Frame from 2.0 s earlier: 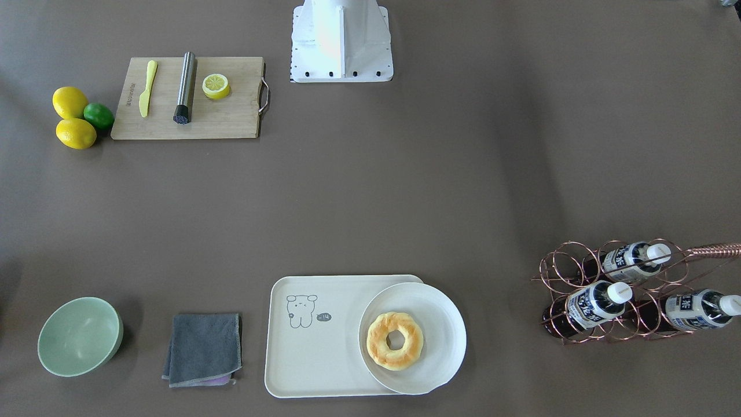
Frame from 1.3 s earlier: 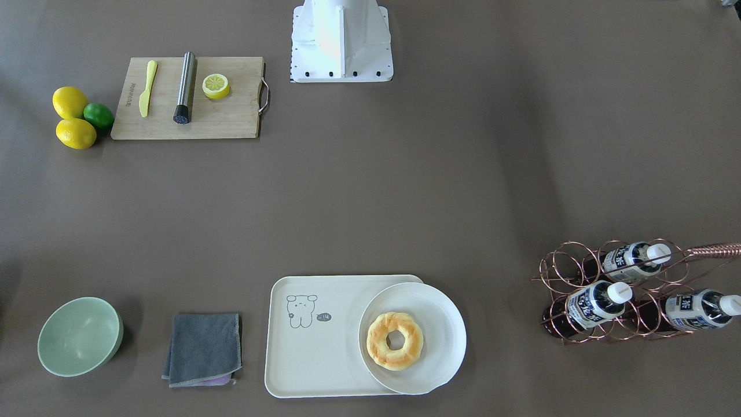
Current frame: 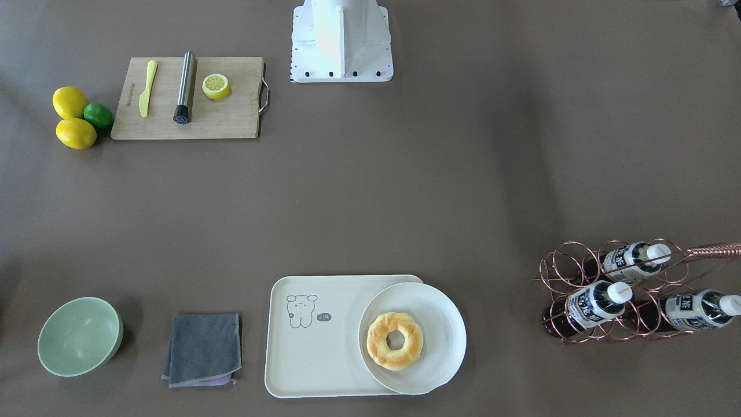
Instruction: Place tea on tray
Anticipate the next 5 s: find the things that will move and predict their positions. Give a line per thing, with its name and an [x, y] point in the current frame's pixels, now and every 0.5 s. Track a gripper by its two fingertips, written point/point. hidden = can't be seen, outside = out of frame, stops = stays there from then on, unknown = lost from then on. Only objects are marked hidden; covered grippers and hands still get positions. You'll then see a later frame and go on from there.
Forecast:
dark tea bottle with white cap: [622, 263] [622, 263] [622, 263] [622, 263] [622, 263] [622, 263] [622, 263] [622, 263] [622, 263] [627, 260] [648, 248]
robot's left gripper: outside outside outside outside outside outside/[691, 186] [683, 231]/[639, 221] [668, 250]/[626, 242] [671, 256]/[632, 248] [669, 258]/[639, 253] [694, 257]/[673, 253]

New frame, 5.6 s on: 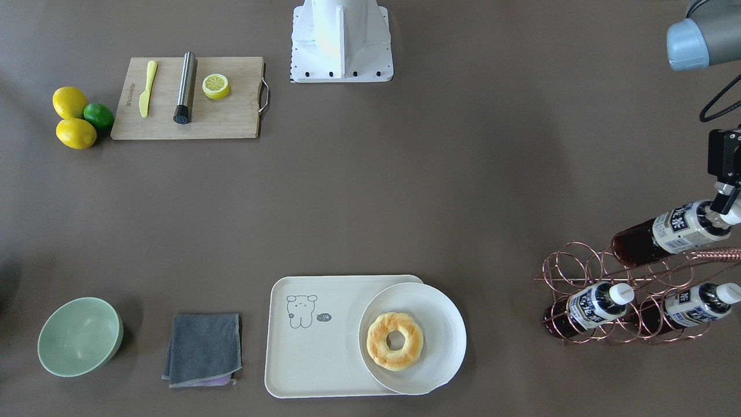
dark tea bottle with white cap: [673, 233] [557, 220] [442, 207] [401, 196] [371, 186] [348, 179] stops
robot's left gripper: [739, 219]/[717, 213] [703, 189]/[680, 180] [477, 189]/[458, 180] [375, 169]/[359, 161] [353, 156]/[338, 149] [353, 157]/[338, 150] [373, 152]/[333, 135] [447, 162]/[398, 142] [582, 170]/[535, 156] [719, 163]/[669, 151] outside/[725, 156]
robot's right gripper: outside outside outside outside outside outside outside outside [121, 196]/[71, 217] [261, 165]/[211, 184] [341, 131]/[289, 144]

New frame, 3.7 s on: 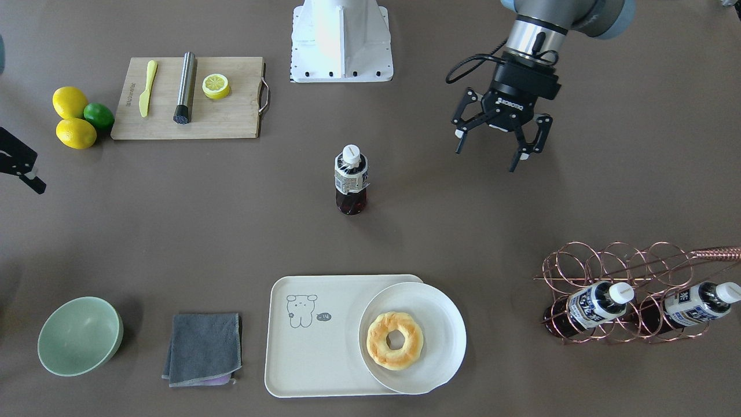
robot's left gripper: [501, 170]/[453, 152] [652, 162]/[604, 149] outside/[703, 155] outside/[729, 158] stops
robot's right gripper: [38, 191]/outside [189, 189]/[140, 210] [307, 147]/[256, 163] [358, 129]/[307, 138] [372, 140]/[324, 145] [372, 148]/[326, 153] [369, 151]/[329, 155] [367, 153]/[329, 157] [367, 157]/[334, 161] [367, 161]/[338, 164] [358, 165]/[340, 168]

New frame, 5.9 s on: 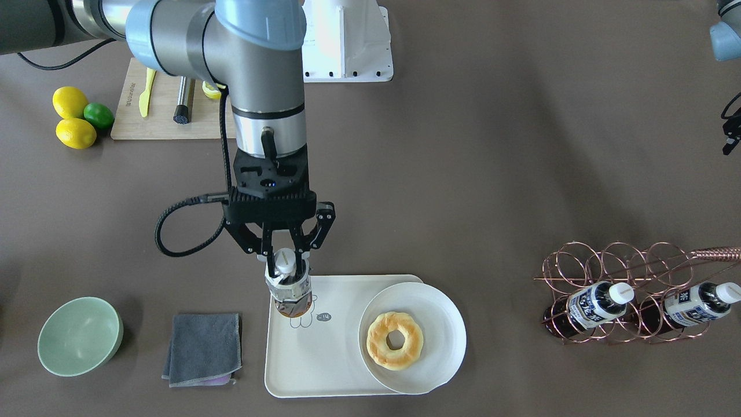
dark tea bottle with white cap: [289, 285] [290, 302] [290, 320] [291, 336] stops
robot's left gripper: outside/[728, 155] outside/[731, 154] outside/[732, 153] outside/[733, 153] outside/[732, 154] outside/[727, 152] outside/[725, 151] outside/[725, 152] outside/[721, 147] outside/[720, 143] outside
robot's right gripper: [298, 264]/[275, 266] [295, 329]/[273, 331] [296, 334]/[275, 336] [297, 332]/[274, 334] [309, 327]/[249, 335] [174, 284]/[105, 296] outside outside outside stops

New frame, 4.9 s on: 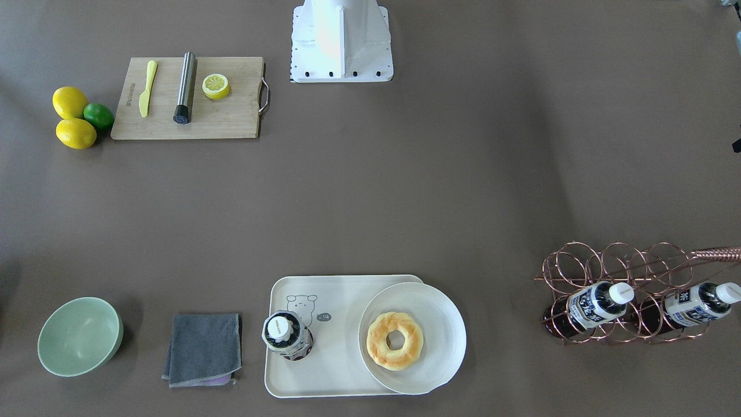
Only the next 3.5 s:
robot's left gripper: outside/[736, 150] outside stops

